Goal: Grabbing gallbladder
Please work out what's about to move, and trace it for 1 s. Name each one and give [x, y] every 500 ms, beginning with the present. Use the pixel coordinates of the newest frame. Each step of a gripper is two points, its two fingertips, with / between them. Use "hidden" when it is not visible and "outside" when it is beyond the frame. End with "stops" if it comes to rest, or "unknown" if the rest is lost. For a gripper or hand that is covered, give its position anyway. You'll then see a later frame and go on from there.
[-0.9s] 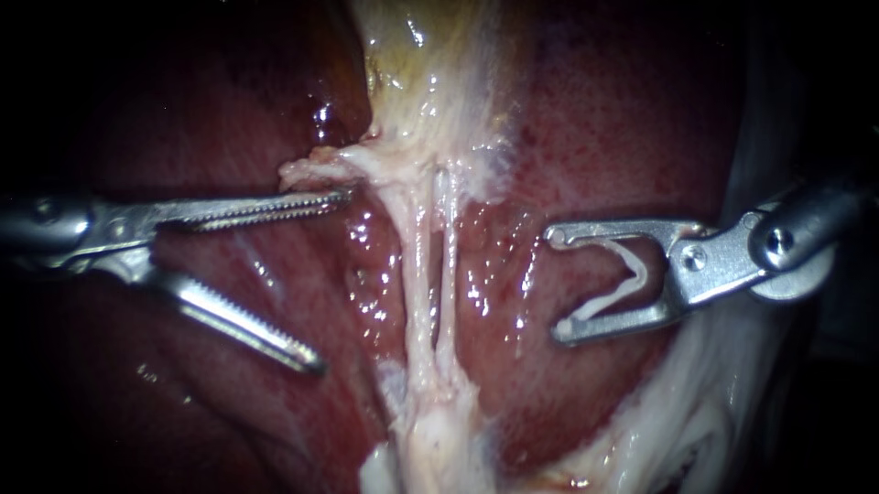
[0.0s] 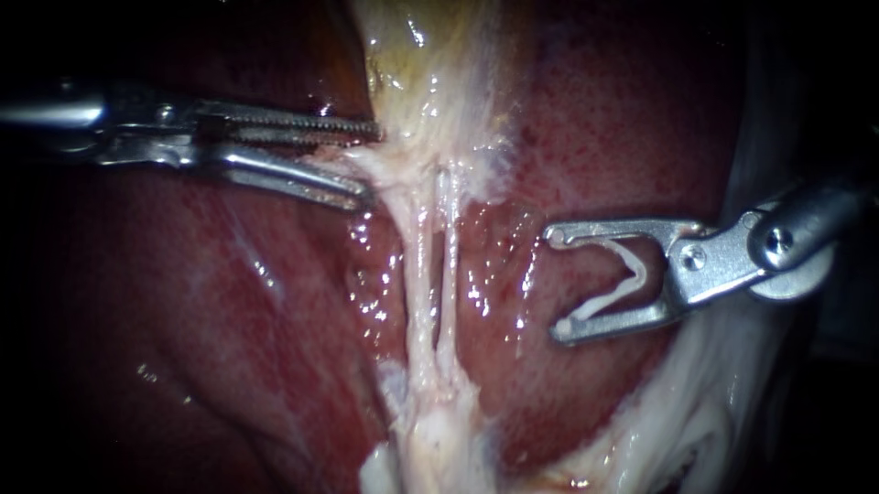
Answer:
yellow-green gallbladder: [427, 85] [426, 85] [409, 69]
left gripper: [380, 133]/[369, 203] [357, 166]/[357, 176] [305, 102]/[302, 118]

